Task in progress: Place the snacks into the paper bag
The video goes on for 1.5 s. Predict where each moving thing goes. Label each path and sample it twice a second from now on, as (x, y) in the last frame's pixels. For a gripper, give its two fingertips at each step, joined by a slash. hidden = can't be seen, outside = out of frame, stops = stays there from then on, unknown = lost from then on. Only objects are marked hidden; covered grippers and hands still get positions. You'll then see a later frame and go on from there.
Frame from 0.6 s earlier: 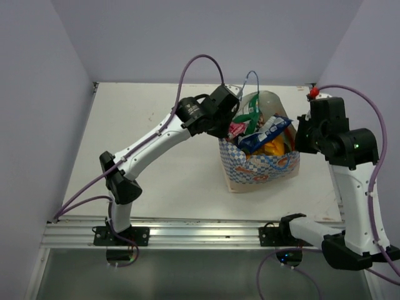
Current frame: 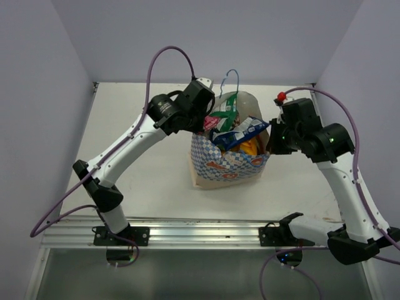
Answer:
checkered paper bag with snacks: (229, 141) (214, 145) (209, 143) (209, 143)
robot's left gripper: (197, 125)/(197, 125) (177, 136)/(177, 136) (161, 128)/(186, 131) (135, 89)/(166, 85)
robot's right gripper: (269, 148)/(269, 148) (245, 154)/(245, 154) (237, 152)/(248, 151) (255, 134)/(279, 133)

